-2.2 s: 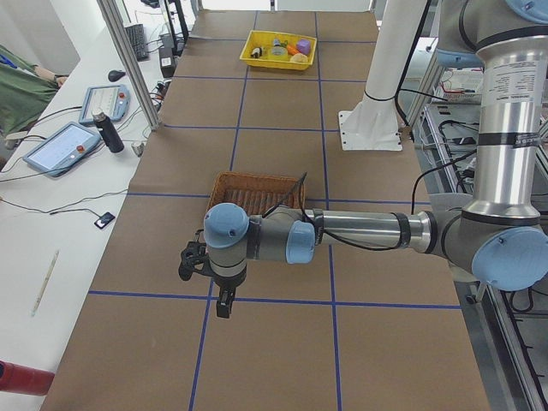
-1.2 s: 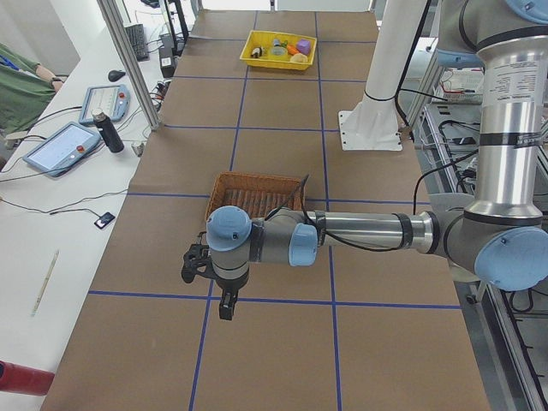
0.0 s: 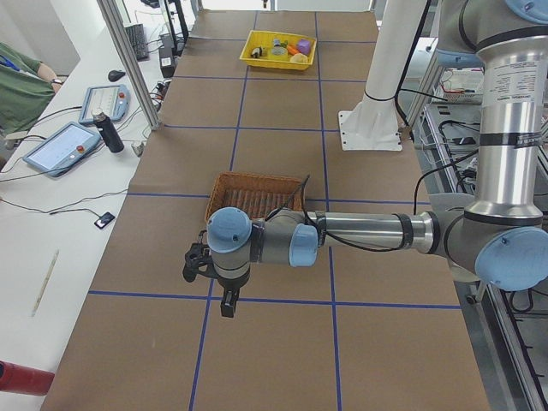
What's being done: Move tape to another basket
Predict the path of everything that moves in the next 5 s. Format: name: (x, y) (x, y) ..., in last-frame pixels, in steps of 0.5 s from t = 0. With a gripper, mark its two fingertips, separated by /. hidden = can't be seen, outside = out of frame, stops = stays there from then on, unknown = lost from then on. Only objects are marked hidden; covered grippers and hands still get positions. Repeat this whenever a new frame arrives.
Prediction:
yellow tape roll: (277, 55) (277, 55) (277, 55) (277, 55) (277, 55) (277, 55) (277, 55) (277, 55) (277, 54) (276, 51) (271, 45)
robot's right gripper: (264, 11)/(262, 3) (267, 25)/(261, 19) (269, 40)/(260, 35) (272, 46)/(263, 42) (272, 50)/(261, 46) (270, 54)/(262, 51) (271, 54)/(264, 51) (273, 54)/(266, 52) (272, 54)/(268, 53) (271, 54)/(269, 53) (268, 45)/(266, 44)

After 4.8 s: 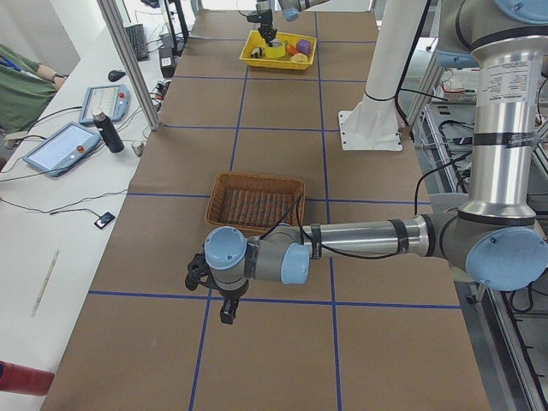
yellow tape roll: (275, 50) (265, 42) (255, 36) (245, 30) (247, 29) (255, 31) (274, 35) (287, 35) (295, 33) (297, 31) (299, 29)
robot's left gripper: (232, 315)/(241, 284) (223, 309)/(234, 279) (198, 289)/(212, 261) (174, 257)/(183, 227) (181, 204)/(179, 174) (206, 153)/(195, 127) (238, 116)/(225, 91) (261, 87)/(251, 62) (272, 68)/(261, 43) (272, 55)/(260, 32) (279, 48)/(266, 27)
robot's right gripper: (270, 50)/(268, 49) (264, 41)/(262, 41) (252, 36)/(251, 36) (243, 32)/(243, 32) (244, 35)/(245, 36) (254, 37)/(255, 39) (274, 45)/(275, 48) (290, 44)/(290, 47) (294, 43)/(295, 47) (295, 42)/(295, 46) (298, 40)/(298, 45)

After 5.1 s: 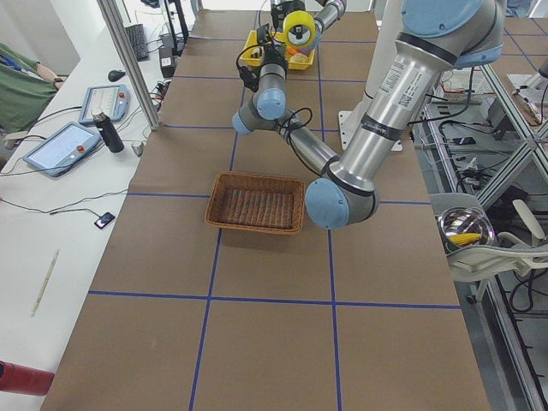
robot's left gripper: (280, 48)/(267, 27) (288, 43)/(274, 23) (292, 43)/(278, 23) (292, 42)/(278, 23) (294, 42)/(280, 23) (296, 41)/(282, 22) (296, 38)/(282, 20) (295, 36)/(283, 20) (294, 34)/(285, 21) (294, 32)/(287, 22) (293, 29)/(289, 24)
robot's right gripper: (298, 40)/(298, 45) (295, 43)/(295, 48) (294, 45)/(294, 50) (296, 48)/(297, 53) (296, 50)/(297, 55) (297, 51)/(297, 56) (297, 52)/(298, 56) (297, 51)/(298, 56) (298, 51)/(298, 56) (298, 49)/(298, 58) (297, 41)/(300, 61)

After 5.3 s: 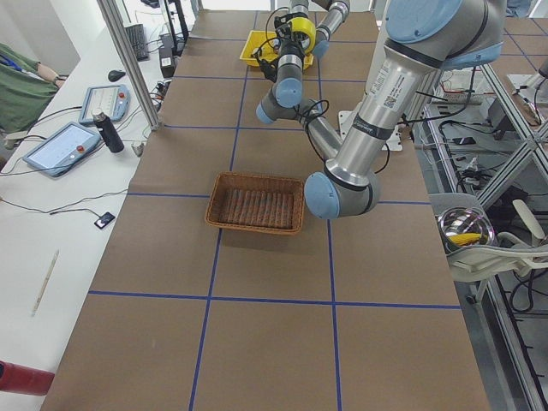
yellow tape roll: (301, 36) (285, 47) (270, 58) (247, 73) (215, 92) (203, 128) (207, 159) (234, 179) (245, 189) (255, 200) (258, 208)
robot's left gripper: (293, 29)/(290, 25) (296, 32)/(292, 28) (286, 43)/(284, 38) (250, 58)/(251, 52) (219, 78)/(220, 72) (201, 117)/(202, 111) (206, 152)/(207, 147) (238, 171)/(238, 166) (253, 183)/(254, 179) (254, 192)/(254, 188) (256, 197)/(257, 186)
robot's right gripper: (297, 41)/(299, 61) (290, 35)/(291, 54) (269, 26)/(268, 44) (237, 14)/(237, 26) (219, 15)/(220, 18) (220, 19)/(221, 14) (235, 29)/(235, 21) (248, 32)/(247, 24) (259, 27)/(256, 19) (267, 18)/(264, 11) (270, 15)/(267, 8)

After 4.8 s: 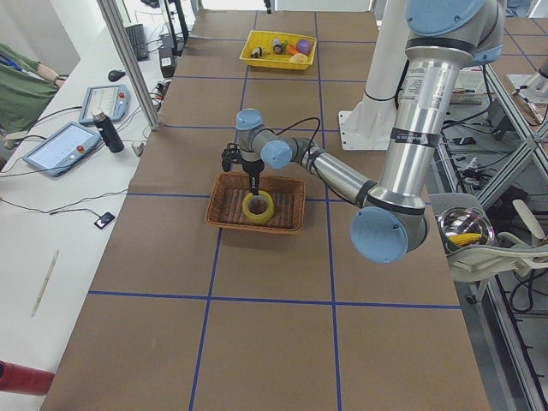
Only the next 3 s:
robot's left gripper: (255, 196)/(256, 188) (253, 195)/(255, 179) (235, 204)/(240, 186) (216, 257)/(223, 233) (224, 303)/(229, 273) (228, 300)/(232, 270) (231, 298)/(234, 268)
robot's right gripper: (269, 16)/(266, 9) (270, 13)/(267, 6) (269, 11)/(268, 5) (270, 10)/(268, 3) stops

